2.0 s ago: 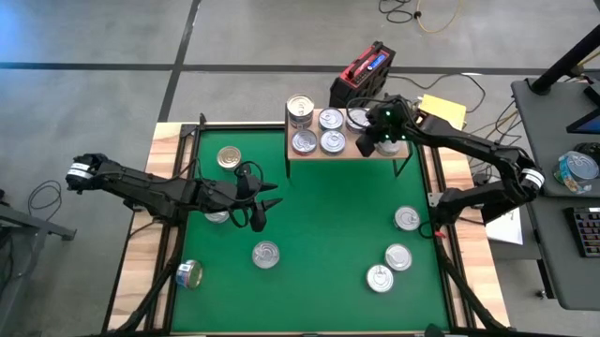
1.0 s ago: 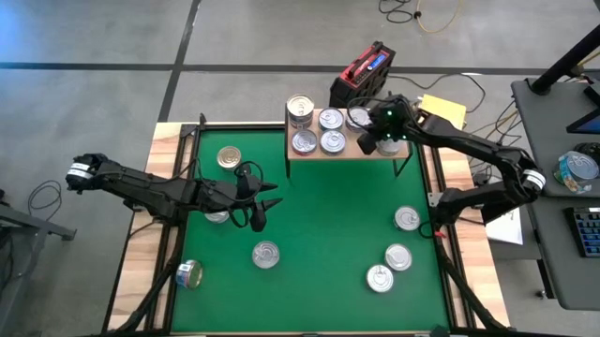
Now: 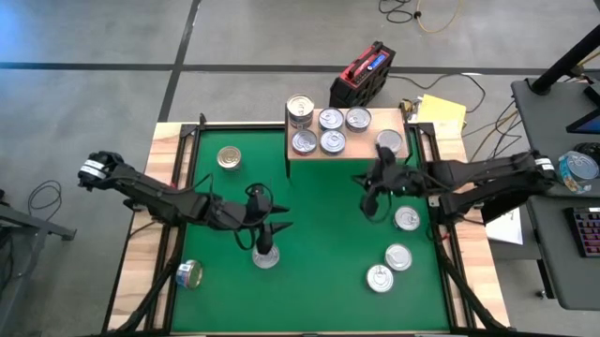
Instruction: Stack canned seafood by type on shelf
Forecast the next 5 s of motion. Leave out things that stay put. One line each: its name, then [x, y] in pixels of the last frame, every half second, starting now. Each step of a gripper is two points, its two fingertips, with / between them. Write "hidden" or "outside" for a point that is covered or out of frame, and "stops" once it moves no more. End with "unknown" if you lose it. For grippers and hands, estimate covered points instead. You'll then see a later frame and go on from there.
blue-labeled tuna can: [266, 255] [266, 255] [266, 255] [266, 255] [266, 255] [266, 255] [266, 255] [267, 252] [270, 247] stops
robot's left gripper: [290, 211]/[292, 223] [285, 221]/[288, 232] [275, 235]/[279, 243] [267, 253]/[270, 262] [264, 260]/[267, 269] [262, 260]/[263, 263] [260, 260]/[260, 260] [261, 258]/[261, 258] [264, 248]/[264, 249] [265, 245]/[265, 245] [251, 235]/[251, 235]
robot's right gripper: [351, 177]/[351, 177] [348, 215]/[348, 215] [351, 227]/[351, 227] [347, 235]/[347, 235] [348, 245]/[348, 244] [342, 234]/[342, 234] [343, 234]/[343, 234] [349, 232]/[349, 231] [350, 228]/[350, 228] [351, 224]/[351, 224] [350, 220]/[350, 220]

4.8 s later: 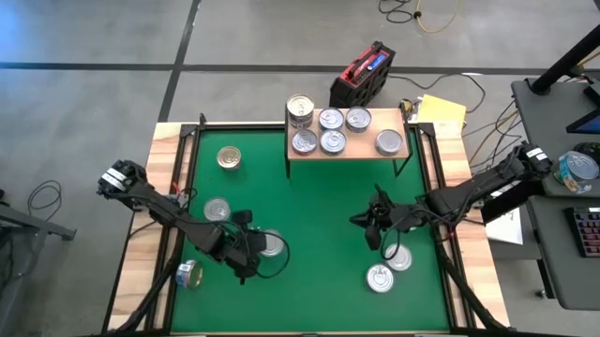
robot's left gripper: [259, 240]/[259, 240] [250, 235]/[250, 235] [261, 246]/[261, 246] [265, 250]/[265, 250] [264, 251]/[264, 251] [259, 249]/[259, 249] [251, 242]/[251, 242] [250, 240]/[250, 240] [244, 241]/[244, 241] [239, 235]/[239, 235] [238, 234]/[238, 234]
robot's right gripper: [350, 220]/[350, 220] [350, 220]/[350, 220] [361, 216]/[361, 216] [375, 219]/[375, 219] [354, 231]/[354, 231] [335, 233]/[335, 233] [318, 234]/[318, 234] [318, 232]/[318, 232] [317, 228]/[317, 228] [309, 219]/[309, 219] [309, 215]/[309, 215]

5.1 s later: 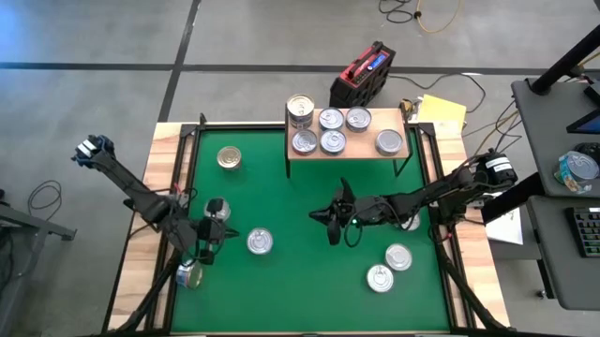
robot's left gripper: [239, 235]/[239, 235] [250, 245]/[250, 245] [246, 238]/[246, 238] [254, 247]/[254, 247] [253, 249]/[253, 249] [252, 248]/[252, 248] [252, 248]/[252, 248] [249, 247]/[249, 247] [245, 233]/[245, 233] [247, 242]/[247, 242] [248, 244]/[248, 244]
robot's right gripper: [309, 215]/[309, 215] [316, 223]/[316, 223] [317, 230]/[317, 230] [306, 235]/[306, 235] [288, 242]/[288, 241] [281, 246]/[284, 239] [303, 254]/[308, 243] [316, 241]/[323, 230] [306, 237]/[312, 226] [296, 241]/[303, 230] [281, 243]/[288, 231]

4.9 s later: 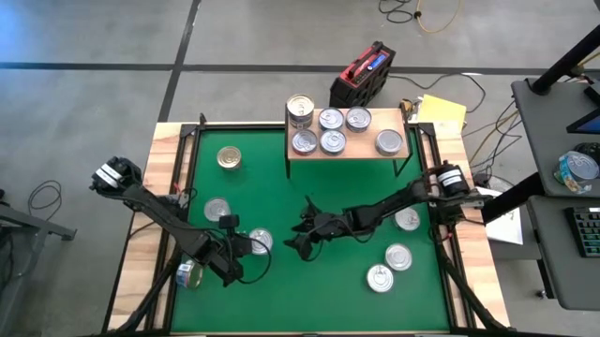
robot's left gripper: [247, 243]/[247, 243] [251, 246]/[251, 246] [257, 251]/[257, 251] [257, 250]/[257, 250] [256, 253]/[256, 253] [257, 254]/[257, 254] [260, 253]/[260, 253] [262, 253]/[262, 253] [266, 256]/[266, 256] stops
robot's right gripper: [284, 242]/[291, 231] [274, 250]/[280, 238] [273, 249]/[280, 237] [273, 250]/[280, 237] [273, 248]/[280, 235] [273, 246]/[280, 233] [273, 247]/[279, 234] [275, 248]/[281, 235] [275, 250]/[279, 238] [275, 244]/[275, 226] [270, 245]/[269, 228]

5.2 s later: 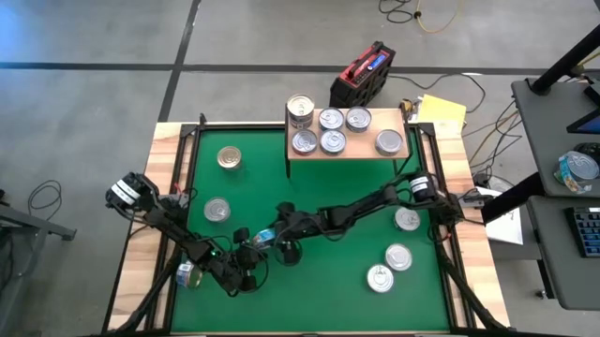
blue-labeled tuna can: [264, 239] [266, 239] [285, 235] [313, 235] [334, 238] [332, 227] [324, 221] [322, 221] [323, 221] [319, 214] [312, 205]
robot's left gripper: [267, 256]/[267, 256] [268, 257]/[268, 257] [272, 258]/[272, 258] [287, 250]/[287, 250] [311, 234]/[311, 234] [314, 219]/[314, 233] [314, 215]/[314, 232] [315, 214]/[316, 231] [325, 217]/[325, 230] [325, 218]/[325, 227] [317, 209]/[317, 216]
robot's right gripper: [268, 245]/[267, 230] [268, 242]/[267, 235] [289, 238]/[288, 231] [320, 240]/[320, 233] [339, 241]/[339, 234] [338, 232]/[338, 224] [329, 224]/[329, 216] [327, 224]/[327, 216] [329, 224]/[328, 216] [329, 227]/[329, 212] [343, 224]/[343, 204]

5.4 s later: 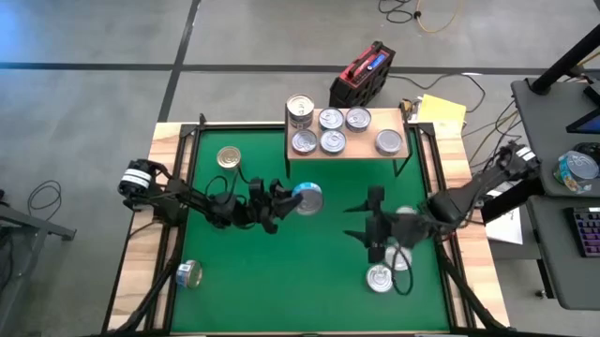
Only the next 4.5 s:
blue-labeled tuna can: [307, 198] [309, 198] [310, 198] [314, 198] [315, 198] [315, 188] [317, 191] [328, 193] [334, 193] [341, 198]
robot's left gripper: [303, 193]/[302, 198] [305, 190]/[304, 194] [305, 190]/[305, 194] [309, 189]/[309, 194] [310, 190]/[310, 194] [310, 181]/[310, 184] [312, 183]/[312, 186] [324, 185]/[324, 187] [328, 185]/[327, 185] [338, 192]/[335, 192]
robot's right gripper: [345, 230]/[345, 212] [335, 216]/[336, 207] [345, 204]/[350, 191] [345, 220]/[348, 201] [340, 222]/[343, 205] [333, 212]/[335, 202] [342, 200]/[345, 190] [347, 207]/[349, 199] stops

